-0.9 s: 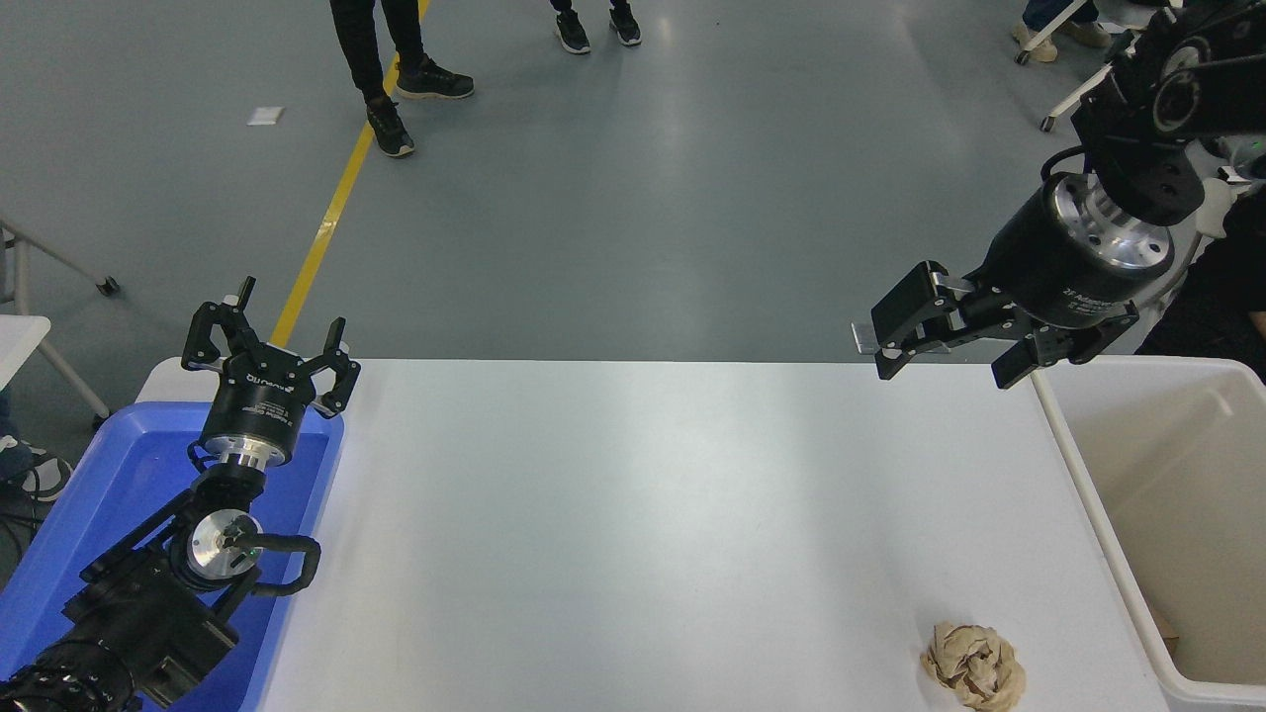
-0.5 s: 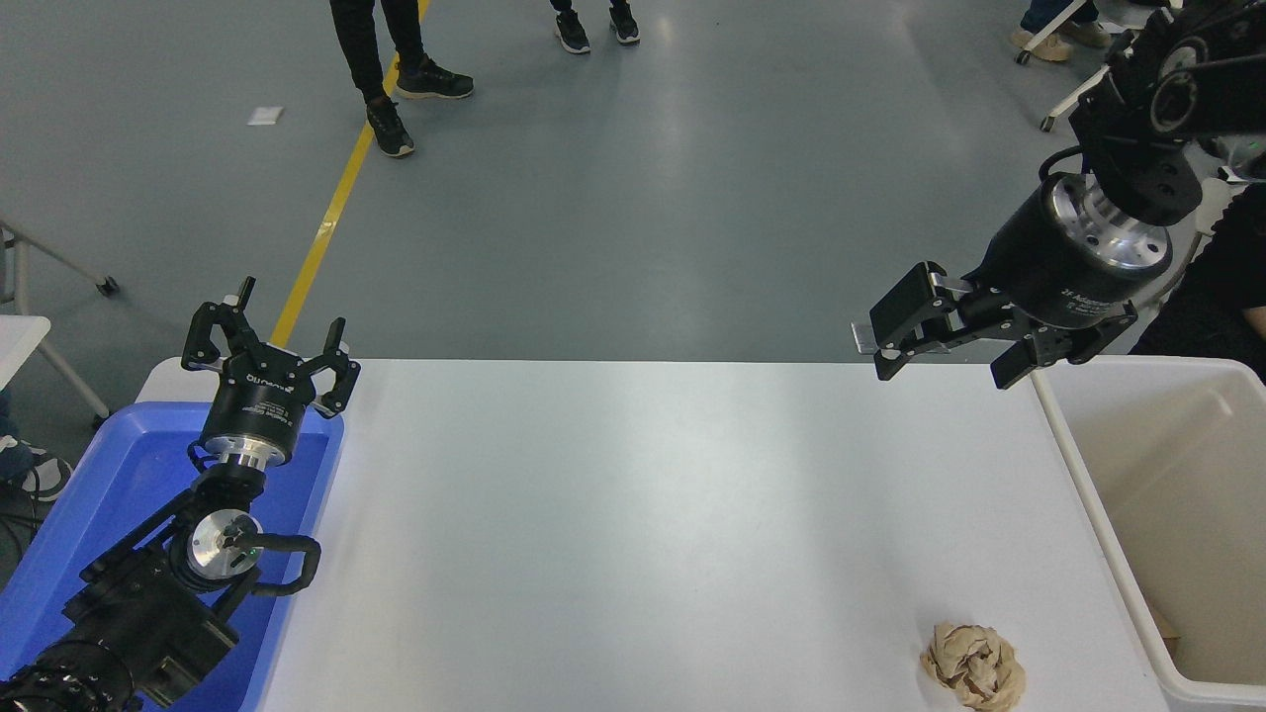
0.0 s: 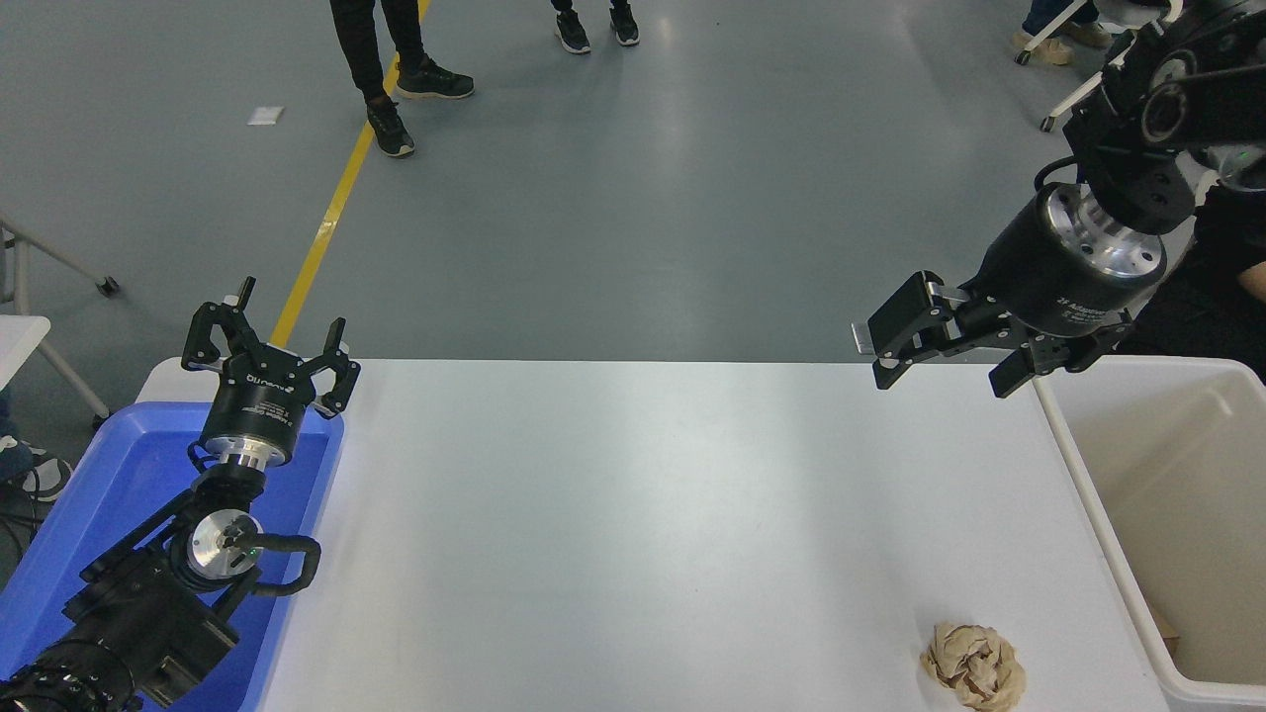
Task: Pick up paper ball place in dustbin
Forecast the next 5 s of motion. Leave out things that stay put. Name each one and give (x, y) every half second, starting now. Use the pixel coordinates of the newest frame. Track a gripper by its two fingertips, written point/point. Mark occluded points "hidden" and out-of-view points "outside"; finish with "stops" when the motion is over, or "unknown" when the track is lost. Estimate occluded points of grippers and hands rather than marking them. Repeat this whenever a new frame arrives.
crumpled brown paper ball: (973, 667) (973, 667) (973, 667) (973, 667) (973, 667) (973, 667) (973, 667) (973, 667) (980, 670) (989, 662) (997, 587)
robot's right gripper: (885, 373)/(992, 381) (886, 381)/(992, 390) (899, 342)/(1000, 378) (899, 299)/(999, 342) (877, 349)/(971, 390) (960, 491)/(1055, 509) (958, 593)/(1047, 607) (950, 628)/(1037, 645) (943, 648)/(1027, 667) (1000, 679)/(1000, 679) (1005, 616)/(1005, 616)

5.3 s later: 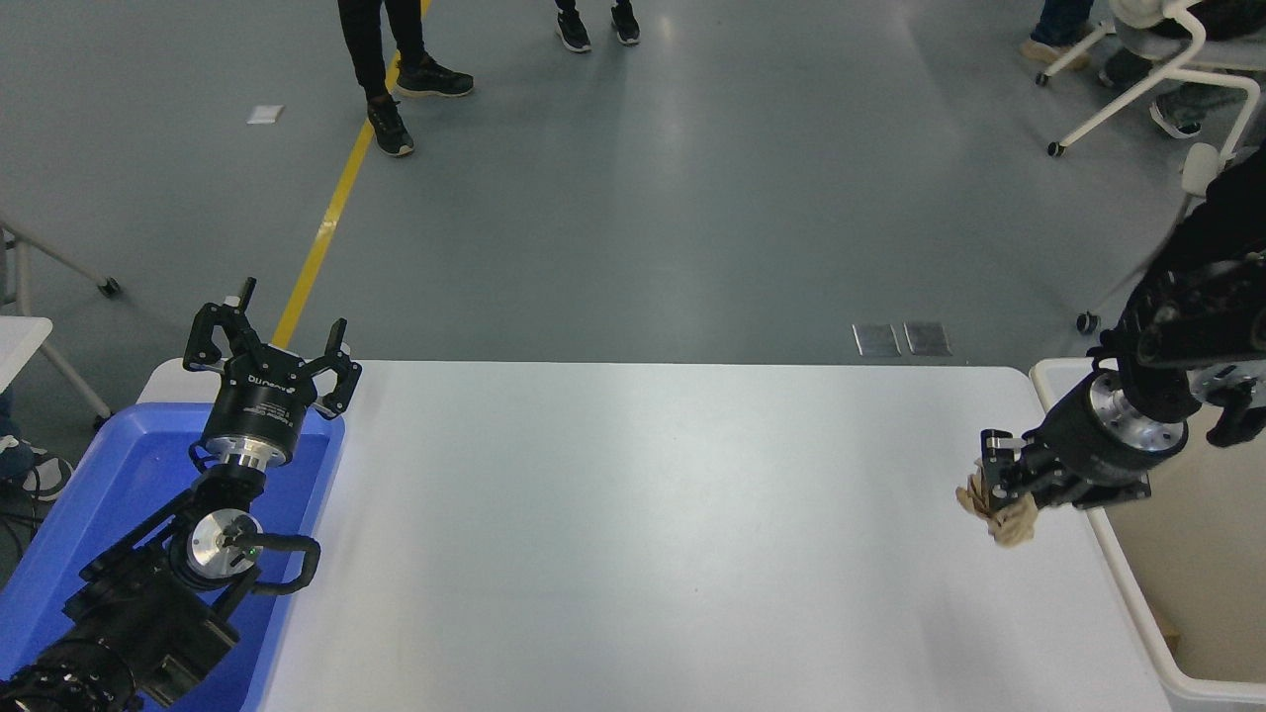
crumpled brown paper ball: (1001, 502) (1022, 369) (1040, 310) (1102, 296) (1205, 324) (1259, 408) (1263, 490) (1264, 504) hidden hidden hidden
robot's right gripper: (1006, 526)/(1006, 526) (1031, 373)/(1031, 373) (1046, 306)/(1046, 306) (1107, 289)/(1107, 289) (1220, 305)/(1220, 305) outside outside (1253, 473)/outside (1209, 439)/outside (1132, 227)/(1206, 278) (981, 171)/(1075, 206)

